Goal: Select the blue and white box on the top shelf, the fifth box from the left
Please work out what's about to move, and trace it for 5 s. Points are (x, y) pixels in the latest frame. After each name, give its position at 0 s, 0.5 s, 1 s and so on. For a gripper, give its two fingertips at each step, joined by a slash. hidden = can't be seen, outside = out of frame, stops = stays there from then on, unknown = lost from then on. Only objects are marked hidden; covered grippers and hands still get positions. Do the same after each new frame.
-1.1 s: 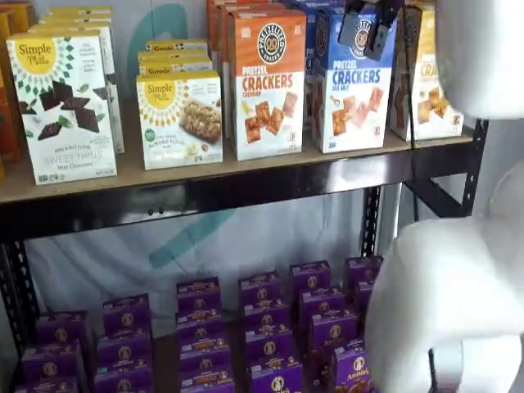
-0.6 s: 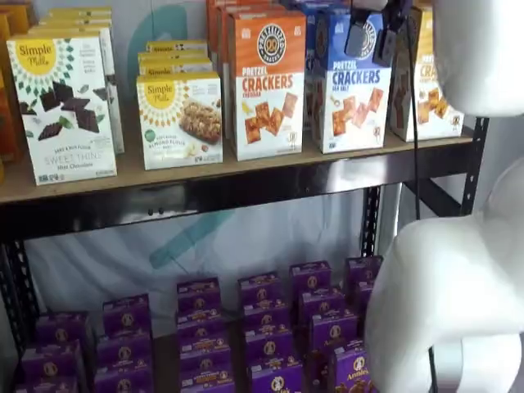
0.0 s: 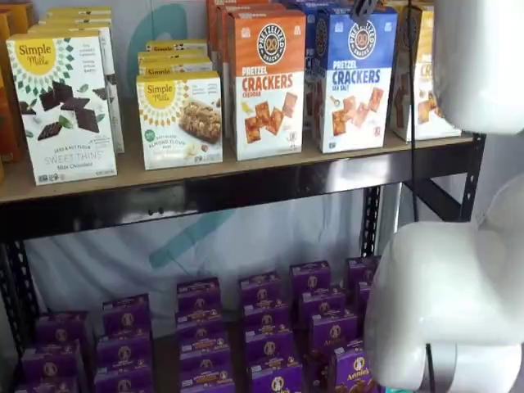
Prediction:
black two-finger gripper: (353, 18)/(361, 20) (348, 23)/(356, 28) (350, 26)/(363, 32) (348, 29)/(361, 37) (348, 29)/(361, 36) (351, 32)/(365, 41) (354, 37)/(368, 47) (353, 44)/(366, 54) stops

